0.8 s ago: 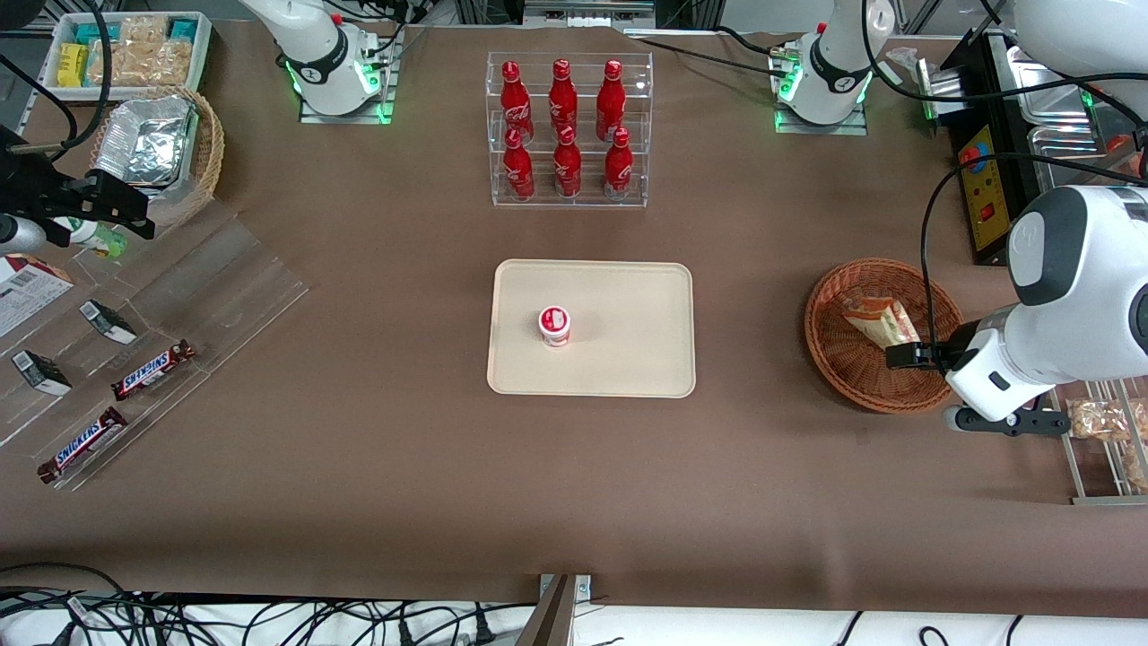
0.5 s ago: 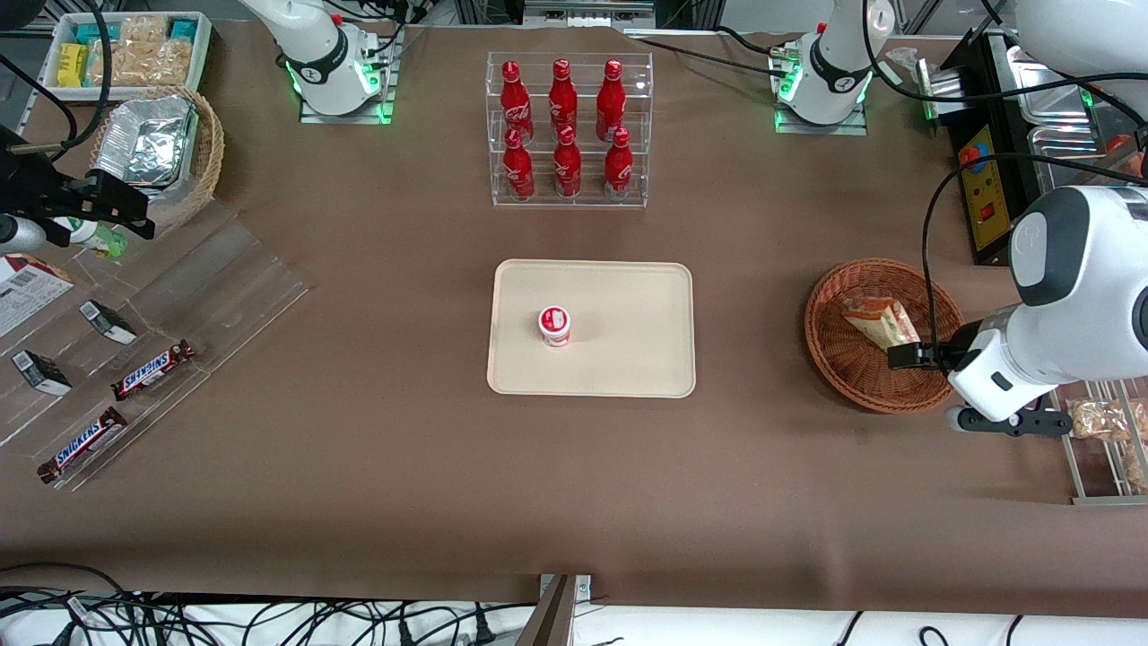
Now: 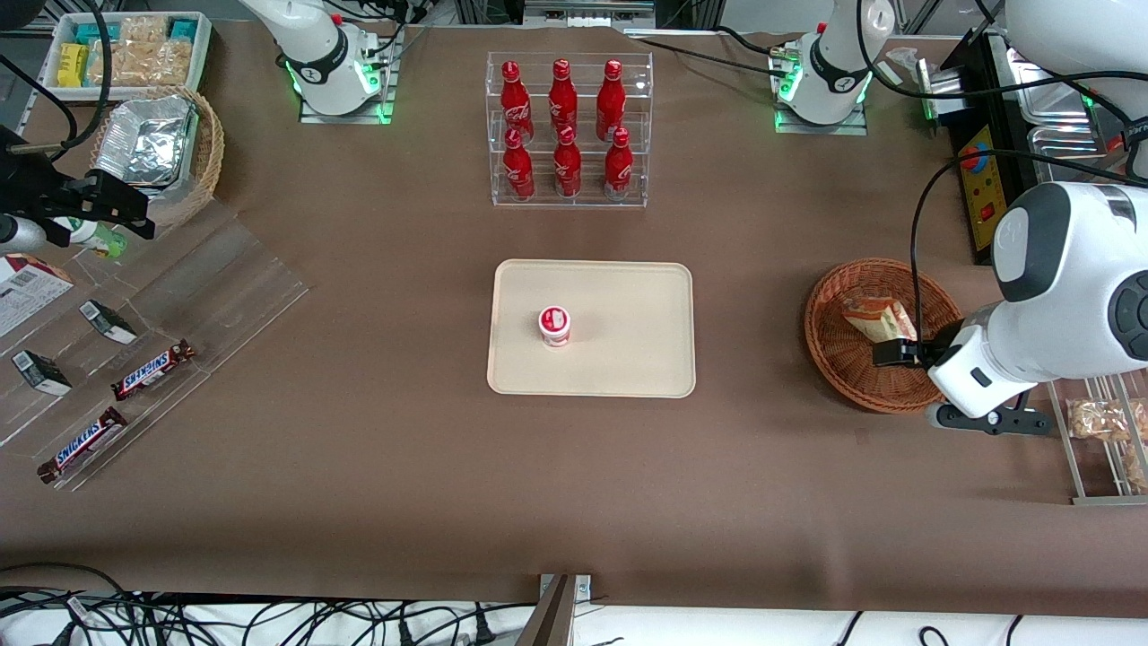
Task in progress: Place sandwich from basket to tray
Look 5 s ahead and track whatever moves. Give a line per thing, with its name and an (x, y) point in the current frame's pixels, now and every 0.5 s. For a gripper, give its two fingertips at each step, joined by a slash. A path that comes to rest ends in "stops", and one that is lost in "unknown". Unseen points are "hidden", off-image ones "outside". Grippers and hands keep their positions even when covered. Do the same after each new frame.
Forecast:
gripper: (880, 360)/(942, 365) (937, 366)/(999, 362) (947, 359)/(994, 336) (904, 332)/(936, 302) (879, 331)/(911, 298) (875, 334)/(904, 300) (874, 335)/(904, 300) (876, 337)/(907, 302) (881, 329)/(896, 312) (883, 327)/(896, 313) (901, 312)/(924, 305)

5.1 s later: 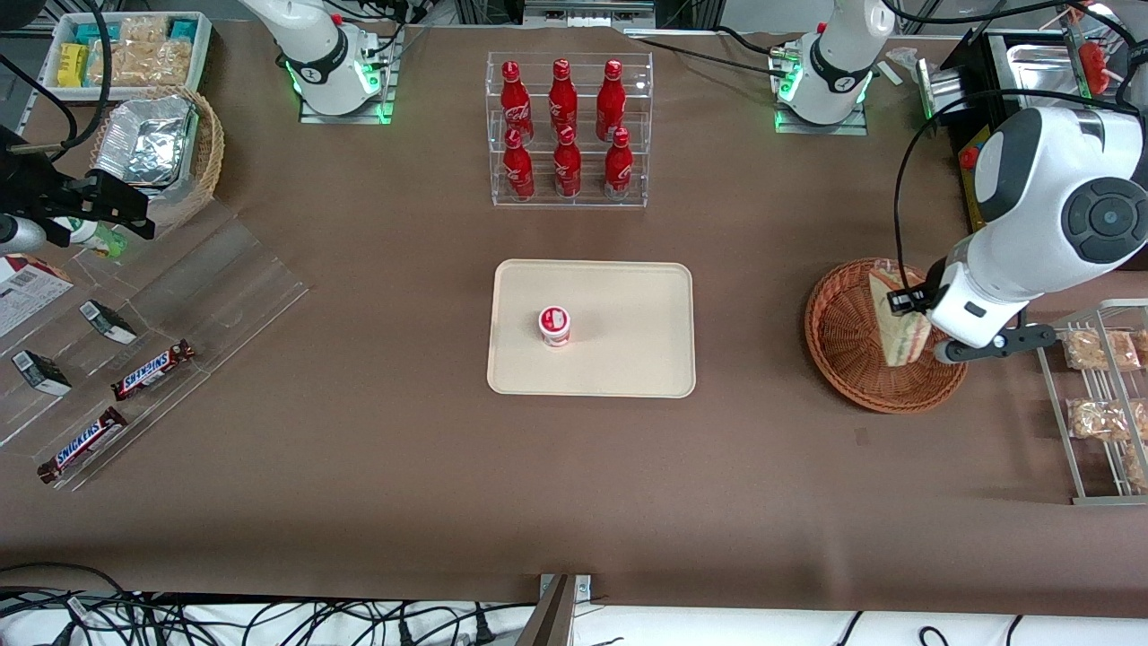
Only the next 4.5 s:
wrapped triangular sandwich: (899, 316) (783, 301) (687, 316) (661, 327) (654, 328) stops
gripper: (896, 309)/(920, 304) (780, 289)/(804, 291) (676, 300)/(699, 301) (654, 310)/(675, 309) (646, 313)/(666, 311) (644, 314)/(664, 313) (630, 310)/(670, 307) (635, 315)/(684, 308) (681, 338)/(736, 324) (742, 360)/(800, 344)

